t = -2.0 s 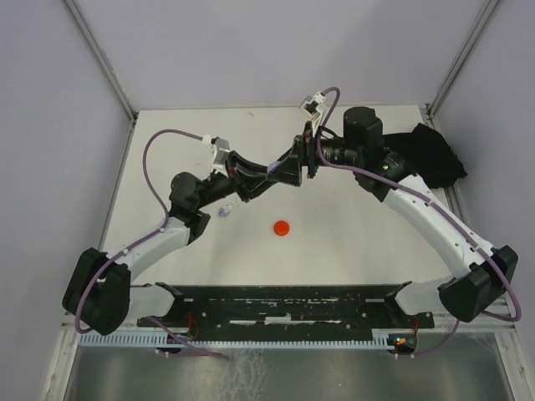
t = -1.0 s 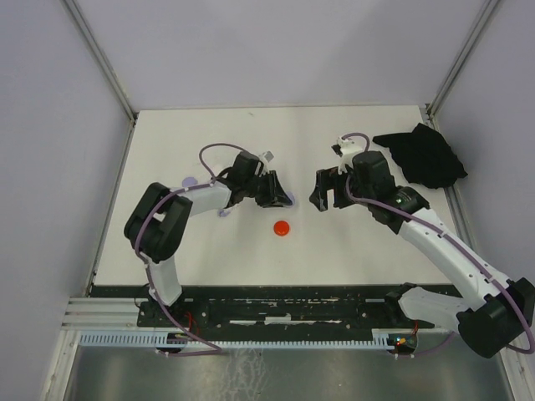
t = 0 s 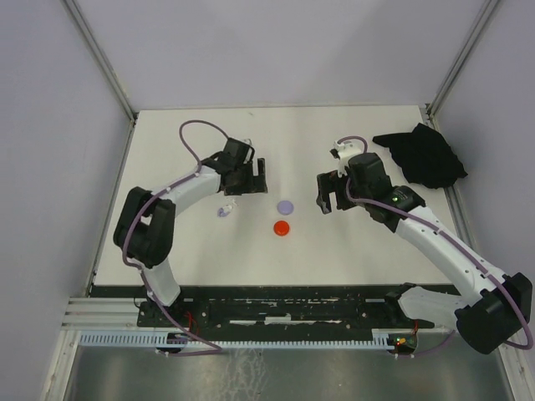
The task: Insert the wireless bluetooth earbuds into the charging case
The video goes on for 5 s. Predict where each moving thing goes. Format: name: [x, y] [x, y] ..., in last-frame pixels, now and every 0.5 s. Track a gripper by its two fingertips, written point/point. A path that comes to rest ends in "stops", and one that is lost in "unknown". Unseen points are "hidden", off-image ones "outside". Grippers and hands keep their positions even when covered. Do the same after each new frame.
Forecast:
white charging case: hidden [217, 172] [217, 172] [217, 172] hidden hidden [269, 182] [271, 182] [273, 184] [276, 191] [281, 189]
robot's left gripper: [241, 193]/[265, 190] [203, 169]/[226, 165] [206, 169]/[226, 165] [211, 172]/[227, 169] [220, 181]/[232, 181] [250, 169]/[262, 176] [266, 170]/[275, 185] [270, 170]/[278, 186] [273, 175]/[280, 191] [272, 174]/[280, 200] [268, 172]/[277, 203]
robot's right gripper: [319, 200]/[345, 191] [319, 201]/[344, 192] [318, 203]/[344, 194] [317, 203]/[343, 195] [311, 201]/[335, 193] [290, 187]/[310, 186] [276, 176]/[289, 174] [271, 181]/[278, 178] [270, 187]/[275, 183] [273, 196]/[275, 192] [284, 192]/[286, 188]

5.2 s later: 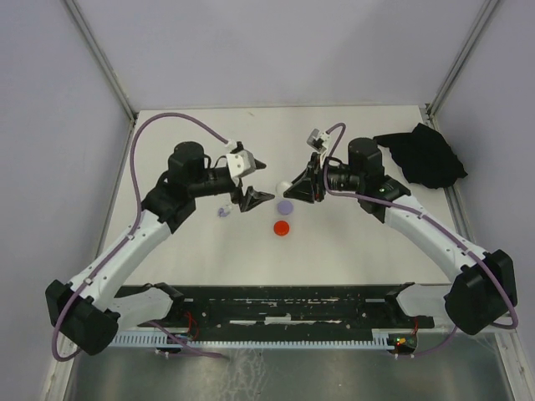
white charging case: [284, 187] [283, 185] [283, 181] [283, 177] [283, 175] stops
robot's left gripper: [267, 168]/[274, 195] [277, 179]/[278, 195] [280, 183]/[281, 188] [280, 178]/[281, 182] [280, 177]/[280, 181] [280, 175]/[280, 179] [280, 175]/[280, 179] [279, 176]/[280, 180] [279, 174]/[279, 178] [279, 172]/[280, 177] [278, 171]/[282, 186]
robot's right gripper: [284, 193]/[286, 189] [284, 191]/[285, 185] [282, 188]/[283, 182] [282, 196]/[283, 184] [284, 184]/[284, 173] [282, 181]/[283, 174] stops

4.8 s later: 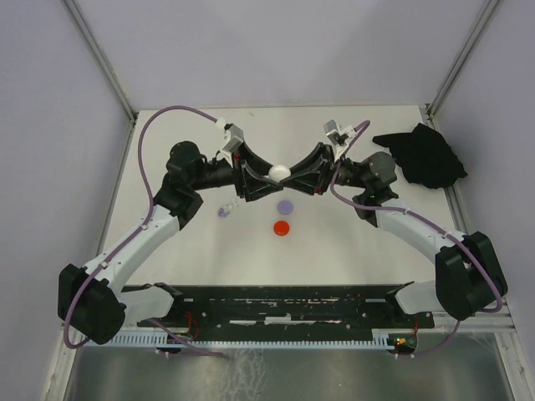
white charging case: [279, 173] [280, 175] [280, 177] [280, 179] [284, 194] [285, 199] [285, 200] [285, 200] [286, 195] [287, 184] [288, 176]
white earbud: [234, 202] [234, 202] [234, 202] [234, 202] [234, 202] [234, 202] [234, 202] [234, 202] [243, 186] [254, 166] [266, 169]
robot's left gripper: [279, 170]/[283, 185] [274, 164]/[280, 178] [271, 159]/[278, 171] [264, 158]/[274, 167] [221, 175]/[241, 174] [220, 201]/[238, 198] [227, 200]/[239, 200] [231, 201]/[235, 201] [234, 195]/[237, 196] [249, 157]/[252, 158] [264, 160]/[266, 163]
robot's right gripper: [280, 181]/[280, 175] [282, 184]/[282, 178] [281, 186]/[281, 180] [281, 190]/[281, 185] [287, 204]/[288, 198] [288, 208]/[289, 203] [289, 210]/[290, 204] [289, 210]/[290, 204] [288, 206]/[289, 201] [289, 195]/[291, 189] [289, 187]/[291, 181]

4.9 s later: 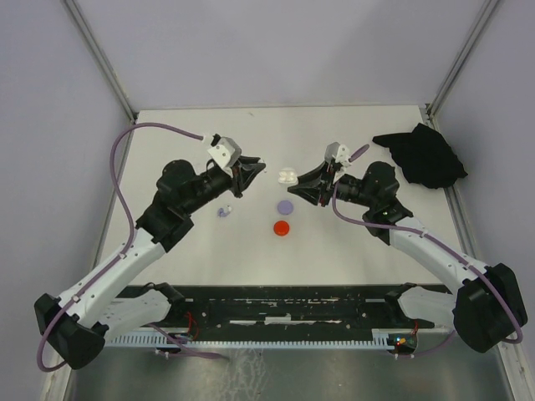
white earbud: [264, 168] [278, 174] [285, 175] stops
robot's left gripper: [262, 160]/[265, 163] [279, 170]/[281, 174] [286, 172]/[288, 176] [284, 169]/[286, 173] [283, 172]/[285, 175] [282, 171]/[286, 179] [280, 169]/[287, 185] [272, 151]/[289, 173] [271, 157]/[289, 177] [258, 156]/[280, 176] [256, 158]/[278, 178]

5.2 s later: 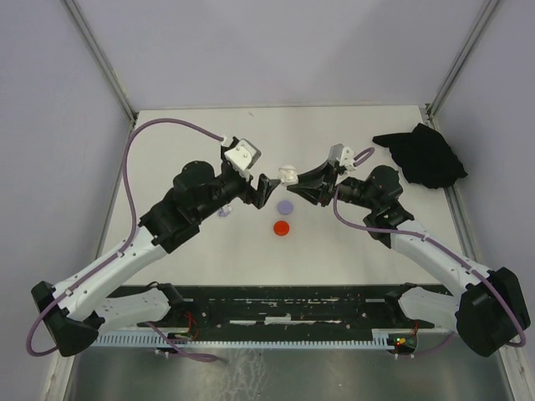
white earbud: [229, 208] [229, 208] [229, 208] [229, 208] [229, 208] [229, 208] [226, 210] [226, 215] [232, 222] stops
purple earbud: [222, 212] [222, 212] [222, 212] [222, 212] [222, 212] [222, 212] [222, 212] [222, 215] hidden [231, 221] hidden
robot's left gripper: [257, 159]/[279, 179] [264, 160]/[287, 177] [255, 159]/[278, 174] [240, 158]/[265, 170] [218, 198]/[239, 201] [223, 201]/[241, 205] [227, 207]/[242, 211] [230, 212]/[243, 215] [239, 222]/[252, 225] [231, 218]/[243, 219] [232, 221]/[239, 222]

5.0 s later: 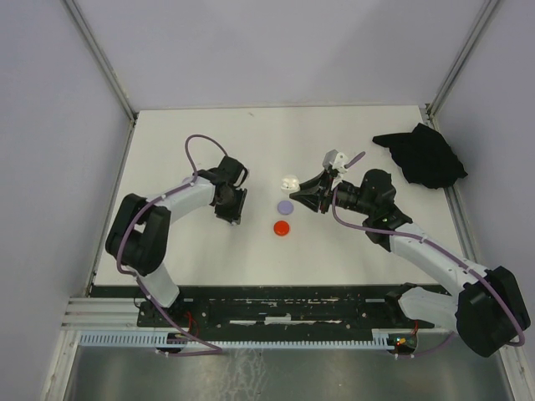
white earbud: [235, 222] hidden [238, 217] [242, 214] hidden hidden hidden [246, 222] hidden [247, 225] [244, 224]
robot's left gripper: [232, 221]/[239, 222] [235, 221]/[240, 222] [238, 215]/[244, 217] [243, 212]/[246, 213] [248, 218]/[251, 219] [244, 220]/[250, 224] [244, 219]/[252, 225] [250, 219]/[259, 225] [251, 229]/[259, 235] [244, 217]/[255, 222] [240, 220]/[248, 222]

